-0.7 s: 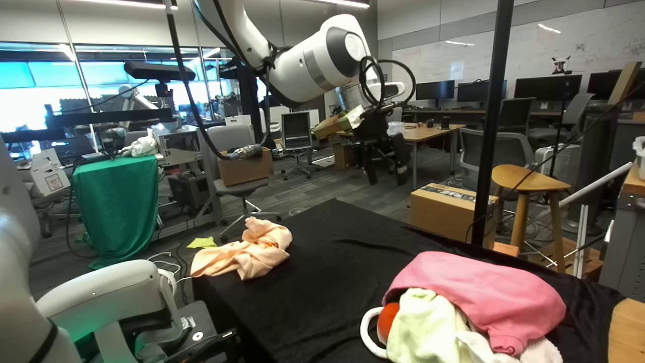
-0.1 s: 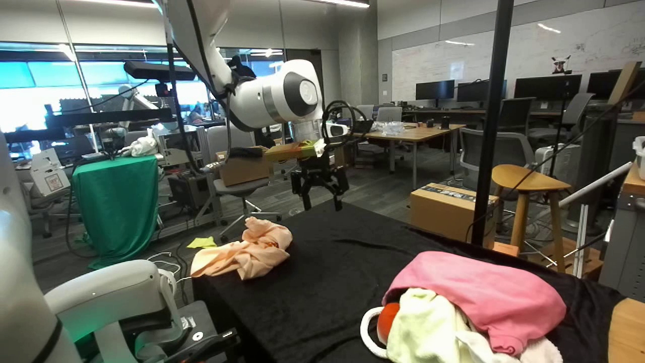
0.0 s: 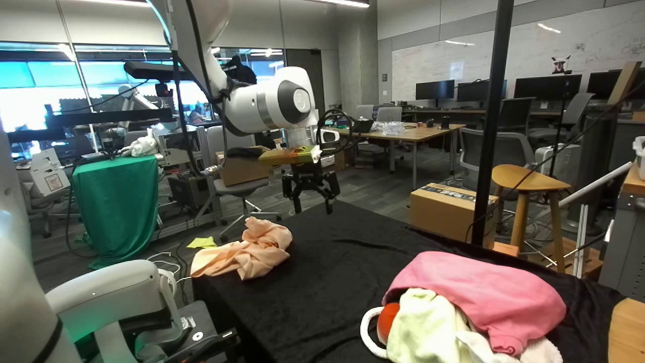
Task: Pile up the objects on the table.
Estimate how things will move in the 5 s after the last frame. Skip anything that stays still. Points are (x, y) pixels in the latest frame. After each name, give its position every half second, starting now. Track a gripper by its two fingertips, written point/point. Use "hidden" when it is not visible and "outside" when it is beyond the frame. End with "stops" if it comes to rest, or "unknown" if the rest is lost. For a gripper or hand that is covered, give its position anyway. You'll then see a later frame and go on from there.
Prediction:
peach cloth: (248, 251) (248, 251) (248, 251) (248, 251) (248, 251) (248, 251) (247, 251) (246, 252) (245, 253) (248, 250) (271, 243)
gripper: (330, 212)/(301, 212) (297, 217)/(269, 215) (286, 221)/(260, 216) (285, 233)/(259, 226) (281, 240)/(257, 230) (280, 241)/(259, 227) (283, 249)/(263, 234) (279, 250)/(260, 234) (274, 251)/(262, 239) (267, 239)/(265, 237) (284, 236)/(282, 234)

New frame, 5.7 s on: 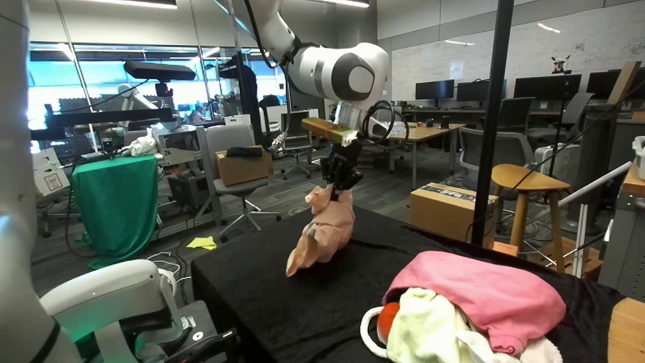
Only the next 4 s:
peach cloth: (324, 229) (373, 219) (418, 210) (430, 242) (437, 280) (438, 285) stops
pink garment: (479, 295) (479, 295) (482, 295) (489, 299) (495, 304) stops
gripper: (334, 203)/(331, 201) (379, 180)/(376, 178) (421, 178)/(418, 177) (438, 193)/(435, 191) (432, 202)/(416, 194) (421, 188)/(393, 182) (363, 161)/(335, 159) (324, 150)/(295, 150) (315, 145)/(286, 142)

